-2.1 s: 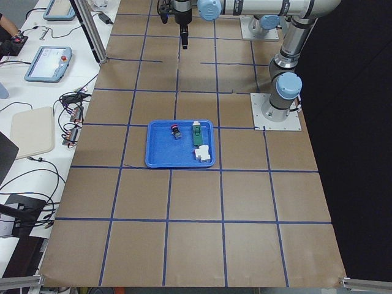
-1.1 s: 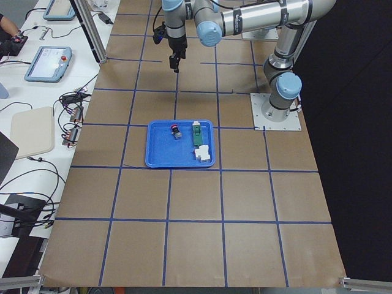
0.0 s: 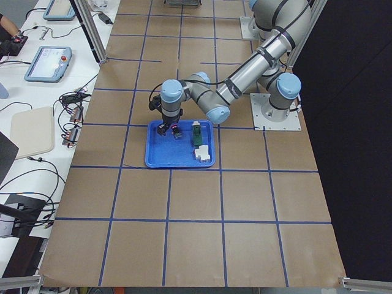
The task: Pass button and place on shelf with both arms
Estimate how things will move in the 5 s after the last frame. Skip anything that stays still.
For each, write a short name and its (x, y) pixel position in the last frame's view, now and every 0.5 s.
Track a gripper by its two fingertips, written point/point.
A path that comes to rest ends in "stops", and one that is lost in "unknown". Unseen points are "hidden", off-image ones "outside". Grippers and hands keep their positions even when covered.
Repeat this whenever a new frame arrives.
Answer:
robot's left gripper: (166, 134)/(177, 123) (169, 143)/(182, 133) (170, 140)/(184, 133) (176, 139)/(191, 132) (178, 138)/(187, 134) (176, 137)/(182, 135) (168, 124)/(175, 122) (164, 85)/(171, 84) (169, 50)/(175, 50) (174, 22)/(180, 22) (180, 5)/(186, 5)

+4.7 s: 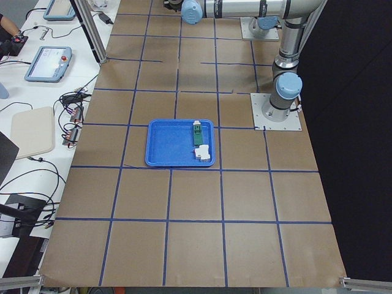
robot's left gripper: (177, 14)/(183, 14) (180, 3)/(187, 3) (182, 2)/(188, 2) (182, 0)/(189, 1) outside outside outside outside outside outside (178, 18)/(193, 12)

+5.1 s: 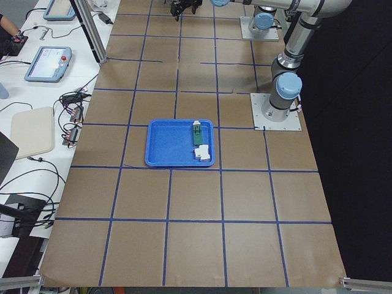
robot's left gripper: (178, 22)/(192, 16) (185, 36)/(194, 26) (191, 39)/(196, 27) (193, 40)/(197, 28) (195, 45)/(196, 33) (195, 48)/(196, 36) stops

